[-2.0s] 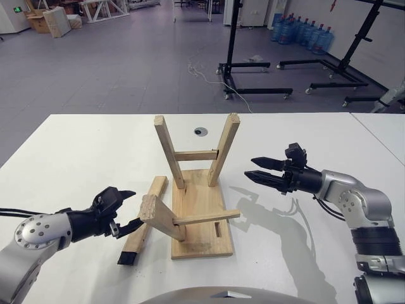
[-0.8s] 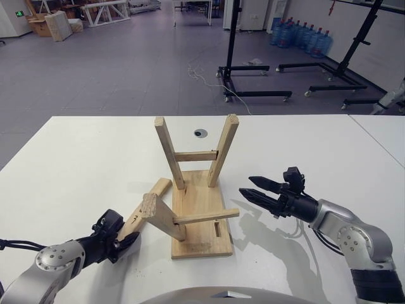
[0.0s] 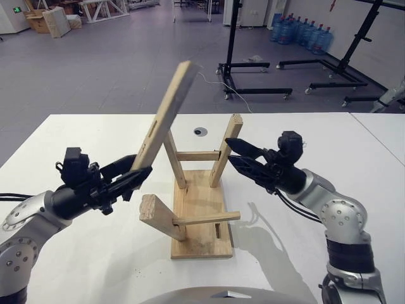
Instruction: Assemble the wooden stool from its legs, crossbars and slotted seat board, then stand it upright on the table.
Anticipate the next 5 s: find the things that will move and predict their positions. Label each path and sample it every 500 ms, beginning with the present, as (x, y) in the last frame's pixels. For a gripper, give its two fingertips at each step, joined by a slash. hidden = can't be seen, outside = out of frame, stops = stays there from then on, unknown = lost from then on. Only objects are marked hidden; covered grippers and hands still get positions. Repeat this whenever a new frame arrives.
wooden leg with black tip: (160, 129) (174, 156) (178, 158) (208, 173) (238, 188) (253, 186) (252, 196) (246, 193) (239, 194) (235, 199) (233, 201)
wooden stool: (196, 194) (196, 194) (197, 195) (197, 195) (196, 195) (196, 195) (196, 195) (197, 187) (197, 184) (195, 186) (193, 186)
left gripper: (140, 155)/(153, 168) (150, 172)/(158, 189) (153, 176)/(159, 194) (139, 173)/(147, 187) (125, 169)/(135, 180) (123, 175)/(134, 184) (127, 179)/(139, 187) (129, 180)/(139, 189) (131, 180)/(141, 191) (134, 181)/(144, 191) (135, 181)/(146, 192)
right gripper: (225, 139)/(227, 156) (200, 120)/(194, 134) (190, 124)/(193, 133) (217, 142)/(219, 153) (244, 160)/(246, 173) (256, 161)/(258, 175) (254, 170)/(259, 185) (247, 171)/(250, 189) (238, 174)/(241, 193) (234, 180)/(236, 201) (230, 182)/(232, 203)

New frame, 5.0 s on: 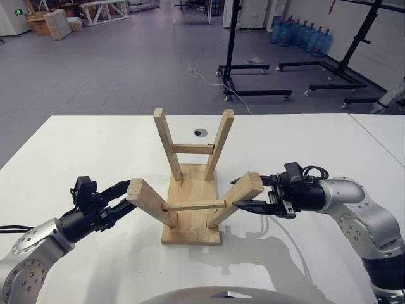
wooden leg with black tip: (233, 201) (231, 201) (230, 200) (229, 199) (230, 199) (233, 194) (237, 185) (240, 177) (244, 168) stops
wooden stool: (193, 186) (191, 187) (190, 186) (190, 185) (190, 185) (193, 182) (196, 176) (200, 169) (204, 162) stops
left gripper: (135, 181)/(146, 192) (140, 177)/(153, 188) (134, 163)/(143, 174) (131, 153)/(140, 165) (137, 151)/(147, 165) (146, 148)/(156, 162) (152, 137)/(165, 150) (153, 125)/(169, 136) (153, 113)/(173, 122) (149, 117)/(170, 124) (145, 120)/(167, 126)
right gripper: (230, 182)/(232, 203) (228, 184)/(230, 205) (227, 183)/(228, 204) (226, 183)/(227, 204) (223, 183)/(226, 206) (232, 159)/(231, 187) (253, 114)/(243, 143) (261, 89)/(239, 117) (269, 63)/(235, 91) (248, 94)/(225, 123) (228, 125)/(214, 154)

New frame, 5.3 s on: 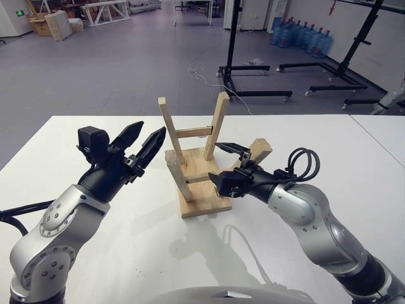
wooden leg with black tip: (244, 168) (244, 167) (244, 167) (244, 167) (240, 168) (238, 174) (235, 177) (229, 177) (221, 179) (225, 180) (228, 181)
wooden stool: (204, 162) (204, 162) (204, 162) (203, 162) (202, 163) (200, 166) (197, 169) (191, 170) (188, 168) (194, 168) (198, 168)
left gripper: (143, 122)/(165, 127) (140, 120)/(162, 126) (136, 119)/(159, 124) (137, 124)/(159, 131) (156, 157)/(173, 170) (167, 155)/(183, 170) (174, 153)/(190, 170) (175, 152)/(189, 169) (168, 148)/(182, 165) (171, 144)/(185, 158) (137, 88)/(154, 104)
right gripper: (215, 144)/(208, 173) (231, 114)/(215, 143) (246, 85)/(223, 113) (259, 75)/(231, 97) (258, 141)/(246, 141) (270, 146)/(255, 149) (269, 150)/(257, 157) (251, 152)/(246, 166) (239, 156)/(234, 175) (238, 166)/(231, 185) (254, 120)/(249, 136)

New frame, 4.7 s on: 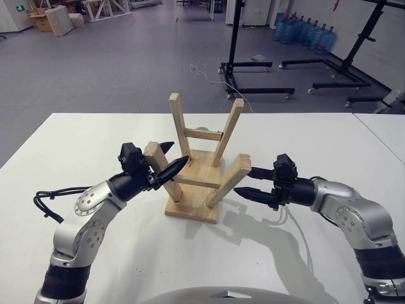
wooden leg with black tip: (228, 181) (228, 181) (229, 179) (229, 175) (231, 172) (235, 168) (238, 165) (237, 162) (237, 160) (229, 171) (214, 180)
wooden stool: (198, 168) (198, 168) (198, 166) (199, 164) (200, 161) (204, 158) (206, 156) (203, 156) (203, 156) (199, 160) (194, 165)
left gripper: (174, 142)/(189, 156) (112, 52)/(132, 69) (143, 54)/(159, 62) (150, 55)/(166, 60) (157, 63)/(174, 67) (165, 97)/(179, 106) (172, 123)/(184, 136) (184, 119)/(197, 134) (172, 110)/(185, 124) (140, 117)/(155, 128) (132, 129)/(148, 138)
right gripper: (242, 170)/(234, 189) (262, 86)/(259, 101) (246, 82)/(243, 102) (257, 87)/(252, 102) (262, 95)/(256, 107) (242, 115)/(235, 131) (226, 130)/(218, 149) (224, 128)/(215, 148) (251, 108)/(244, 123) (234, 129)/(221, 144) (229, 137)/(216, 151)

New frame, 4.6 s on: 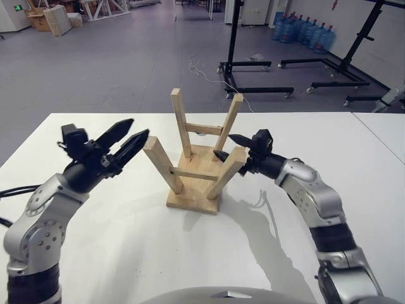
wooden leg with black tip: (227, 174) (211, 182) (195, 191) (169, 171) (143, 152) (137, 148) (140, 150) (147, 156) (155, 173) (162, 193) (160, 193)
wooden stool: (197, 161) (193, 166) (189, 171) (182, 173) (175, 175) (174, 175) (176, 178) (180, 183) (186, 192) (191, 200) (189, 195)
left gripper: (134, 119)/(149, 130) (132, 131)/(148, 141) (130, 144)/(148, 151) (112, 156)/(128, 165) (95, 169)/(108, 180) (118, 190)/(131, 204) (137, 200)/(149, 214) (143, 200)/(153, 210) (145, 205)/(155, 211) (144, 213)/(154, 217) (137, 211)/(147, 223)
right gripper: (228, 136)/(213, 151) (229, 138)/(216, 151) (230, 140)/(219, 151) (221, 163)/(211, 180) (212, 186)/(202, 210) (211, 191)/(204, 216) (214, 190)/(208, 212) (218, 188)/(214, 202) (225, 191)/(221, 201) (233, 196)/(229, 206) (237, 197)/(234, 216)

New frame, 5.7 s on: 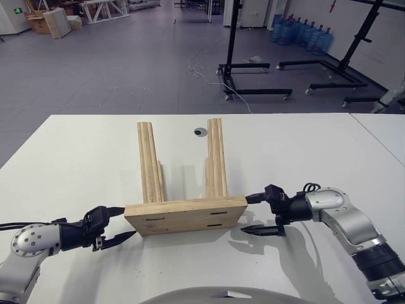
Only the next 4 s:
wooden leg with black tip: (157, 193) (162, 188) (162, 155) (159, 147) (156, 139) (152, 147) (148, 155) (145, 161) (145, 161)
wooden stool: (185, 189) (190, 184) (195, 149) (192, 131) (189, 112) (186, 123) (184, 133) (182, 141) (180, 143)
left gripper: (127, 208)/(137, 231) (146, 206)/(157, 220) (138, 158)/(150, 169) (133, 132)/(141, 135) (127, 106)/(133, 100) (128, 109)/(134, 103) (129, 112)/(135, 106) (126, 118)/(133, 112) (116, 136)/(123, 130)
right gripper: (242, 199)/(240, 229) (233, 199)/(225, 217) (239, 161)/(232, 167) (236, 126)/(231, 125) (233, 91)/(229, 84) (237, 98)/(237, 84) (241, 106)/(245, 84) (242, 125)/(251, 102) (236, 177)/(246, 172)

